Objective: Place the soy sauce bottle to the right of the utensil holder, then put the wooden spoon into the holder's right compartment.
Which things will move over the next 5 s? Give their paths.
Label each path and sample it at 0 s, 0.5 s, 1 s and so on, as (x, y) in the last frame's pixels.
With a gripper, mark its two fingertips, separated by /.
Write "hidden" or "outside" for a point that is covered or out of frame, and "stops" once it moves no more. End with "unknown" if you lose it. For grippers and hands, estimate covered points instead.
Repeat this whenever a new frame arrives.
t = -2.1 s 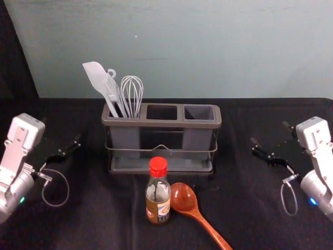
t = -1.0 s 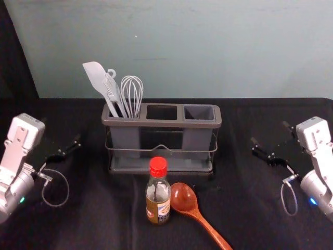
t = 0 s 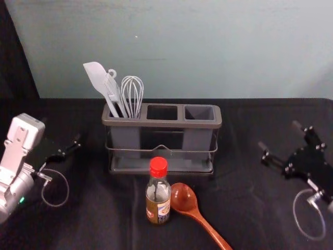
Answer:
red-capped soy sauce bottle: (158, 191) (158, 191) (158, 191) (158, 191) (158, 191) (158, 191) (158, 191) (158, 189) (212, 176) (242, 159) (245, 135)
robot's right gripper: (259, 145)/(291, 124) (220, 180)/(241, 150) (178, 194)/(193, 160) (157, 194)/(172, 159) (144, 185)/(160, 152) (144, 183)/(160, 151) (147, 175)/(156, 157) (151, 171)/(158, 158) (209, 161)/(216, 148) (256, 136)/(265, 126) (244, 114)/(253, 106)

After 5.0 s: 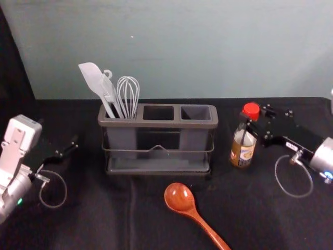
red-capped soy sauce bottle: (245, 135) (235, 127) (232, 128) (230, 131) (230, 132) stops
robot's right gripper: (244, 114)/(253, 106) (233, 105)/(242, 98) (230, 107)/(239, 100) (229, 108)/(237, 101) (225, 111)/(241, 98) (223, 114)/(245, 96) (230, 110)/(254, 88) (217, 153)/(239, 123) (181, 202)/(201, 173) (179, 211)/(197, 184) (176, 214)/(195, 188)

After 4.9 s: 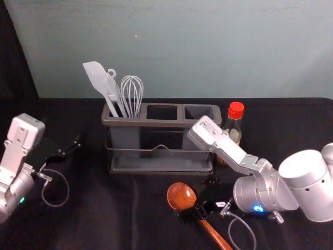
wooden spoon: (199, 216) (199, 216) (198, 217) (198, 217) (198, 217) (197, 217) (197, 218) (199, 208) (197, 182) (197, 143) (194, 102)
robot's right gripper: (176, 214)/(195, 188) (174, 213)/(193, 188) (170, 214)/(190, 190) (168, 216)/(187, 191) (168, 216)/(186, 191) (169, 215)/(185, 192) (169, 214)/(185, 193) (170, 199)/(186, 177) (167, 169)/(186, 144) (169, 126)/(188, 98) (173, 70)/(193, 46)

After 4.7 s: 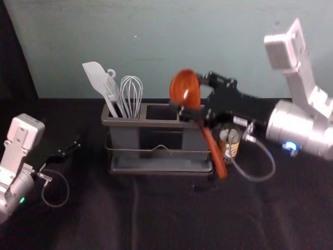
wooden spoon: (198, 123) (192, 88) (187, 65) (181, 64) (180, 72) (185, 84) (192, 96) (197, 108) (196, 120) stops
robot's right gripper: (171, 103)/(191, 77) (171, 56)/(191, 32) (164, 45)/(183, 24) (158, 43)/(176, 23) (157, 53)/(175, 34) (164, 64)/(182, 43) (176, 81)/(193, 60) (185, 92)/(203, 71) (185, 104)/(203, 85) stops

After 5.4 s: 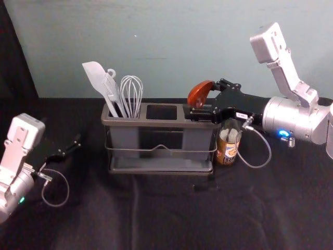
wooden spoon: (197, 122) (195, 120) (192, 118) stops
robot's right gripper: (184, 108)/(206, 85) (185, 107)/(207, 83) (197, 103)/(224, 78) (210, 114)/(242, 90) (220, 128)/(255, 105) (224, 133)/(260, 112) (217, 145)/(251, 124) (225, 146)/(260, 127) (229, 148)/(265, 130) stops

